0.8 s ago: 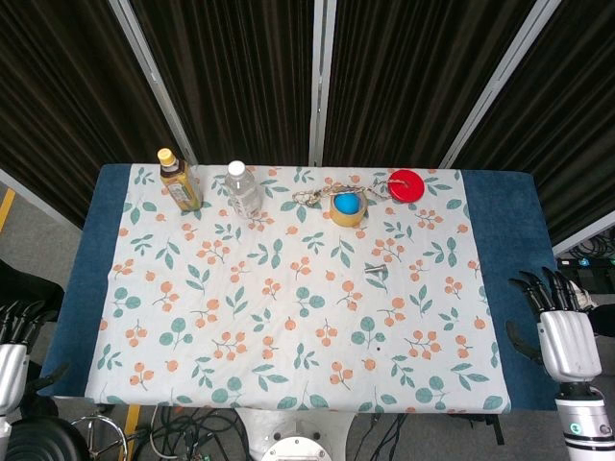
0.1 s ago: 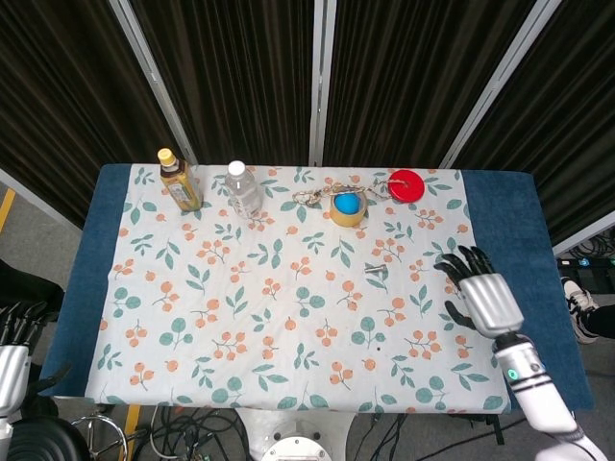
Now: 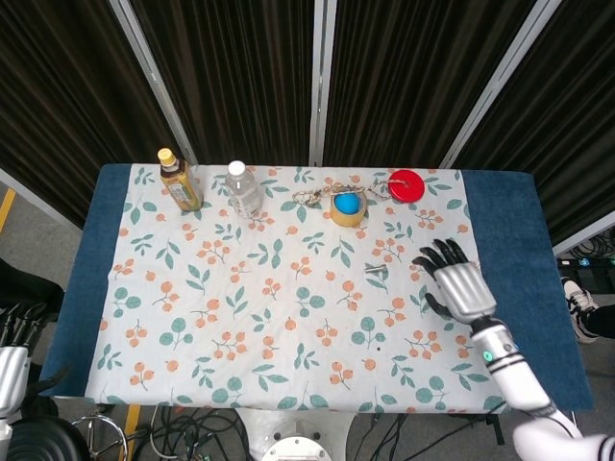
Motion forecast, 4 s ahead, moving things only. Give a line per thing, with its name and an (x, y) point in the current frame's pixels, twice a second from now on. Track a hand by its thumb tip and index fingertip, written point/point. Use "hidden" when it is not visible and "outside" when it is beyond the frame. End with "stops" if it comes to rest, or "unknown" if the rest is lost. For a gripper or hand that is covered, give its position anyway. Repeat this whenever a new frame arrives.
small metal bolt: (376, 269) (376, 269) (376, 269) (376, 269) (385, 268) (389, 269) stops
right robot hand: (427, 294)/(412, 261) (374, 275)/(364, 254) (368, 275)/(362, 264) (370, 273)/(365, 266) (383, 271)/(379, 265) (392, 270)/(388, 263) (393, 270)/(388, 259) (429, 274)/(423, 253) (465, 279)/(460, 248)

